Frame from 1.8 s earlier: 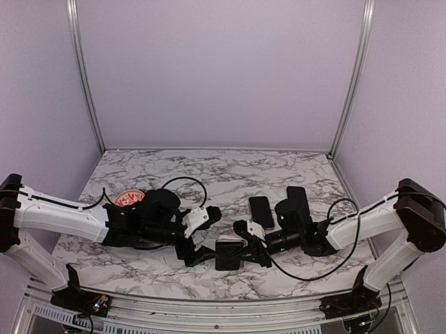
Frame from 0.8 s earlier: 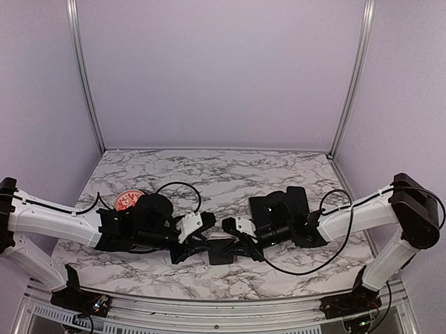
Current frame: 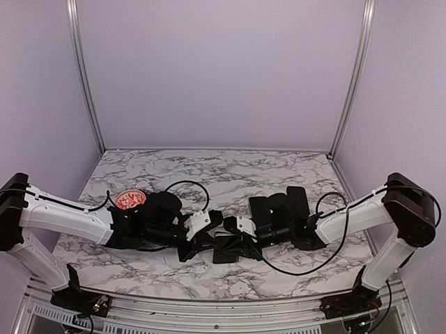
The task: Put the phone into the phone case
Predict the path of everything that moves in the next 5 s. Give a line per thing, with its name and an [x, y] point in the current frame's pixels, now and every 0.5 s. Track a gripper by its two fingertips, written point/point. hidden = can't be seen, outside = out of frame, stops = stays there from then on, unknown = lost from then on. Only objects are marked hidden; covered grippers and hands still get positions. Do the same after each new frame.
black phone: [226, 249] [224, 246] [221, 242] [219, 242] [218, 243] [219, 242] [223, 226] [226, 218] [226, 213] [222, 210] [217, 215]
pale pink phone case: [226, 248] [225, 245] [221, 241] [220, 240] [219, 240] [219, 239] [223, 223] [226, 216] [226, 211] [222, 209] [217, 214]
robot's left gripper: [216, 244]/[216, 246] [216, 243]/[216, 244] [205, 233]/[211, 256] [193, 221]/[201, 250] [209, 226]/[211, 237] [211, 227]/[212, 232] [199, 216]/[204, 239] [207, 226]/[208, 231] [209, 216]/[213, 235] [213, 224]/[214, 228] [201, 230]/[202, 233]
robot's right gripper: [223, 252]/[223, 244] [223, 251]/[223, 247] [218, 243]/[218, 239] [220, 256]/[219, 253] [214, 245]/[214, 241] [215, 244]/[214, 240] [218, 231]/[217, 226] [221, 220]/[220, 216] [220, 218]/[219, 214] [218, 214]/[217, 207] [228, 227]/[225, 201]

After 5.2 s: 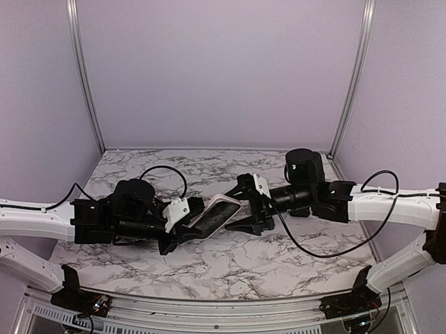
black phone: [215, 219] [214, 224] [213, 230] [214, 229] [214, 211] [214, 203] [211, 217] [212, 213] [221, 211] [223, 217] [224, 219]
pale pink phone case: [215, 217] [213, 223] [212, 228] [213, 228] [214, 210] [214, 203] [211, 217] [212, 213] [221, 211] [223, 217] [224, 220]
robot's left gripper: [200, 231]/[201, 234] [199, 234]/[200, 237] [200, 229]/[202, 238] [209, 234]/[209, 237] [207, 220]/[208, 222] [210, 211]/[211, 213] [206, 192]/[208, 200] [200, 179]/[207, 197] [153, 168]/[181, 173] [151, 182]/[179, 186] [147, 181]/[174, 184]
robot's right gripper: [225, 227]/[222, 200] [213, 219]/[212, 216] [214, 225]/[213, 222] [216, 225]/[215, 222] [226, 221]/[224, 191] [216, 211]/[216, 209] [214, 225]/[213, 223] [214, 221]/[214, 219] [227, 211]/[228, 211] [223, 218]/[227, 219] [230, 200]/[247, 200]

